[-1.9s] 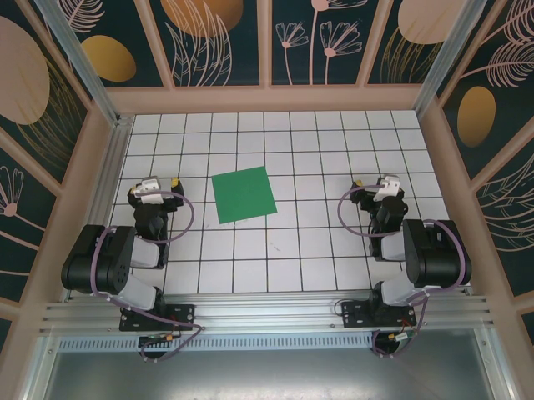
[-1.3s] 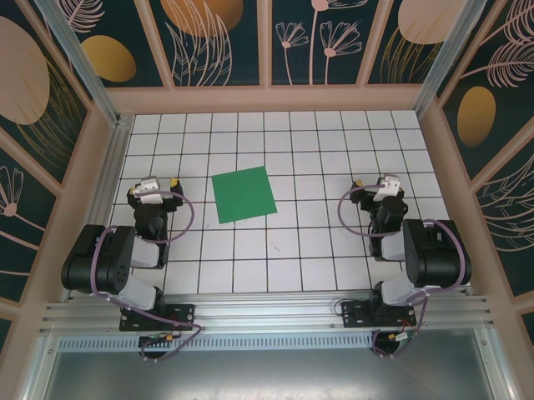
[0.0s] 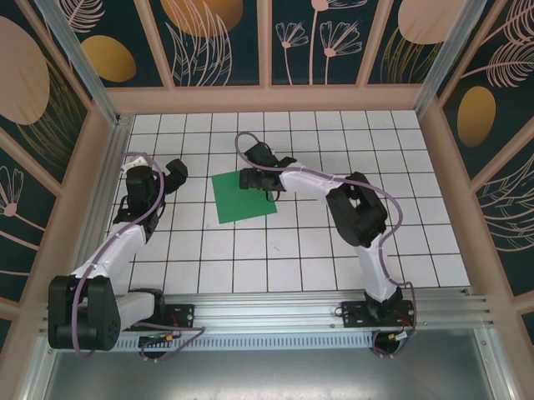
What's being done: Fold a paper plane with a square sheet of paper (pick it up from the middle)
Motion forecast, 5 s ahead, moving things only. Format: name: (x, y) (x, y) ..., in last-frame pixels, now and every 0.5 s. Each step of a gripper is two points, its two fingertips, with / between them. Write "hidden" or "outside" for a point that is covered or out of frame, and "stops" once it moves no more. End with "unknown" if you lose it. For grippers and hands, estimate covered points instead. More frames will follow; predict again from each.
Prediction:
green paper sheet: (244, 194) (252, 198) (260, 201) (264, 202) (262, 202) (258, 200) (259, 201) (258, 199) (256, 198) stops
robot's left gripper: (156, 179)/(178, 164) (163, 184)/(185, 170) (196, 192)/(212, 181) (234, 192)/(241, 188) (237, 198)/(241, 196) (239, 201)/(241, 200) (239, 201)/(241, 200) (239, 201)/(240, 200) (240, 200)/(241, 200) (242, 200)/(243, 200) (238, 198)/(243, 196)
robot's right gripper: (248, 180)/(273, 181) (246, 193)/(270, 192) (260, 204)/(287, 204) (273, 190)/(294, 199) (270, 197)/(290, 207) (262, 194)/(284, 204) (268, 192)/(290, 201) (261, 195)/(285, 204) (255, 192)/(279, 202) (252, 192)/(270, 199) (257, 197)/(264, 199)

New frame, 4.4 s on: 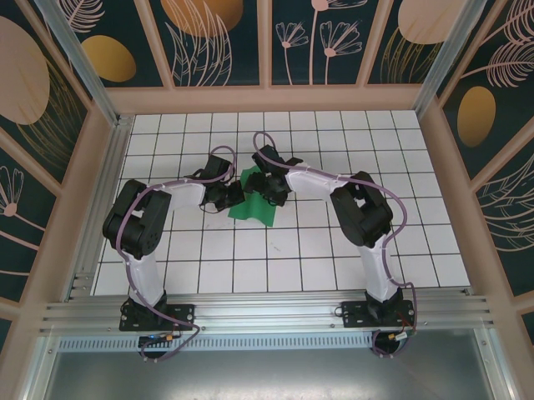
green paper sheet: (255, 197) (252, 199) (252, 185) (249, 195) (252, 194) (252, 193) (253, 198) (260, 200) (267, 200) (277, 203) (280, 204)
robot's left gripper: (242, 200)/(242, 200) (241, 200)/(243, 199) (222, 193)/(231, 186) (229, 200)/(240, 190) (236, 196)/(241, 191) (237, 192)/(242, 187) (241, 193)/(241, 193) (248, 196)/(249, 196) (254, 192)/(254, 192) (270, 192)/(271, 192) (272, 199)/(272, 199)
robot's right gripper: (251, 191)/(272, 199) (256, 196)/(264, 199) (254, 183)/(258, 186) (252, 192)/(256, 195) (254, 191)/(257, 194) (255, 191)/(258, 194) (256, 193)/(263, 199) (265, 196)/(276, 204) (270, 192)/(286, 201) (280, 193)/(295, 199) (284, 203)/(297, 208)

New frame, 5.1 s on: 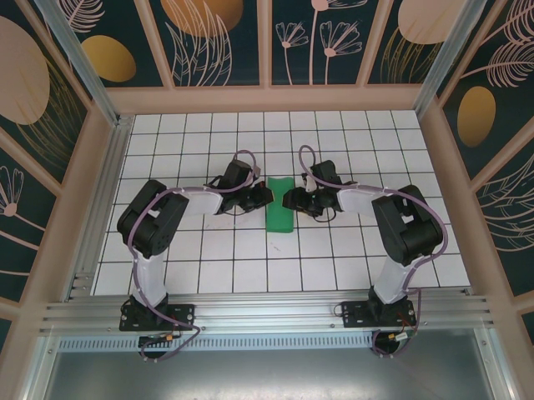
robot's left gripper: (273, 199)/(273, 199) (275, 198)/(275, 197) (261, 187)/(270, 183) (257, 188)/(267, 184) (257, 190)/(266, 186) (257, 192)/(267, 188) (265, 198)/(271, 195) (271, 201)/(275, 199) (270, 203)/(274, 202) stops
robot's right gripper: (284, 204)/(297, 209) (287, 205)/(295, 208) (287, 206)/(296, 209) (287, 207)/(296, 209) (287, 208)/(296, 210) (286, 208)/(296, 210) (286, 208)/(296, 210) (286, 208)/(296, 210) (286, 208)/(296, 210) (284, 205)/(297, 207) (284, 198)/(289, 199)

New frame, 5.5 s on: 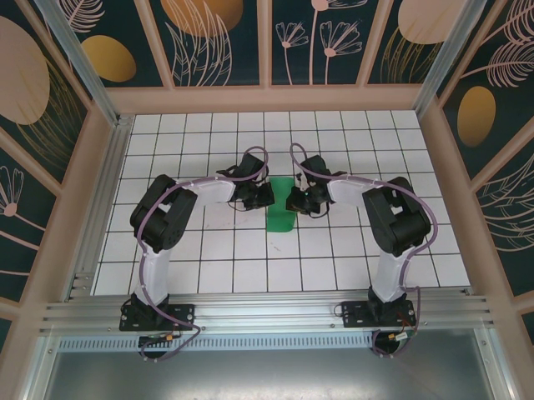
robot's left gripper: (269, 203)/(270, 202) (269, 203)/(270, 203) (269, 203)/(270, 202) (269, 203)/(270, 202) (269, 203)/(270, 203) (269, 203)/(270, 202) (269, 203)/(270, 202) (267, 205)/(270, 204) (279, 216)/(282, 215) (278, 225)/(280, 225) (279, 225)/(280, 225)
robot's right gripper: (288, 208)/(292, 209) (288, 209)/(291, 210) (286, 215)/(289, 216) (284, 225)/(287, 226) (284, 231)/(287, 232) (285, 201)/(288, 202) (288, 204)/(291, 205) (290, 205)/(292, 206) (290, 205)/(292, 206) (288, 203)/(290, 204) (289, 194)/(292, 195)

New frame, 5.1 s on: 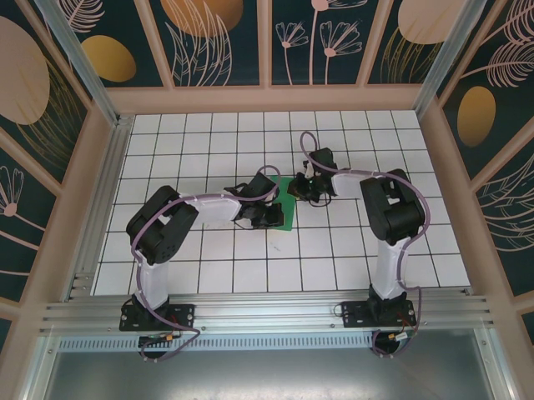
robot's left gripper: (279, 224)/(280, 224) (279, 223)/(280, 223) (279, 223)/(280, 223) (279, 223)/(280, 223) (280, 222)/(281, 222) (280, 216)/(284, 215) (267, 178)/(274, 176) (256, 184)/(264, 180) (269, 178)/(275, 175) (295, 174)/(297, 173) (293, 179)/(294, 179)
robot's right gripper: (289, 192)/(291, 193) (298, 176)/(301, 177) (294, 172)/(297, 173) (288, 188)/(291, 189) (294, 177)/(296, 178) (308, 174)/(311, 176) (304, 182)/(311, 186) (288, 180)/(294, 182) (300, 178)/(309, 183) (307, 193)/(310, 195) (301, 192)/(303, 194)

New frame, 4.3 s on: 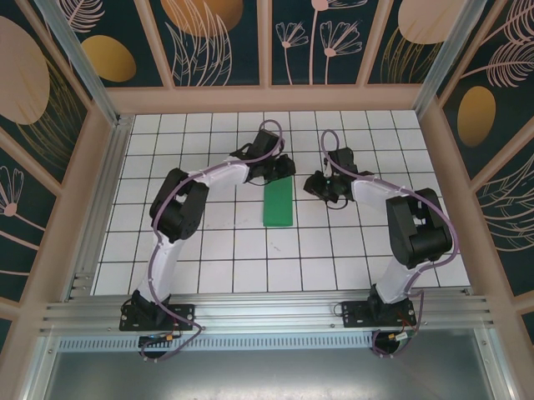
green paper sheet: (278, 200) (278, 200) (278, 200) (278, 208) (279, 217) stops
robot's left gripper: (289, 172)/(293, 170) (293, 179)/(295, 179) (293, 179)/(293, 179) (292, 179)/(293, 179) (292, 179)/(293, 179) (289, 179)/(292, 178) (292, 193)/(294, 192) (293, 197)/(294, 197) stops
robot's right gripper: (306, 188)/(311, 191) (306, 191)/(309, 193) (290, 197)/(291, 197) (288, 202)/(288, 203) (288, 225)/(289, 225) (289, 222)/(290, 222) (305, 209)/(306, 209) (306, 209)/(307, 210) (293, 210)/(293, 210) (289, 221)/(289, 221) (292, 240)/(293, 240)

